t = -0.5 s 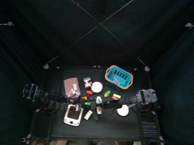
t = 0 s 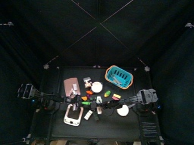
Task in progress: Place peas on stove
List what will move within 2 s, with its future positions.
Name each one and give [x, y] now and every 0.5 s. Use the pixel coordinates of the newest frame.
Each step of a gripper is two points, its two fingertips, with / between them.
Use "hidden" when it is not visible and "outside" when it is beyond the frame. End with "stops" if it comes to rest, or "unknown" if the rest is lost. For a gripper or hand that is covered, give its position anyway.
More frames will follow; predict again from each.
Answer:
green toy pea pod: [86, 103] [81, 105] [78, 111] [75, 112] [74, 111]
robot's left gripper: [87, 101]/[86, 107] [82, 103]/[81, 109] [79, 109]/[77, 115] [76, 110]/[74, 115] [75, 110]/[73, 115]

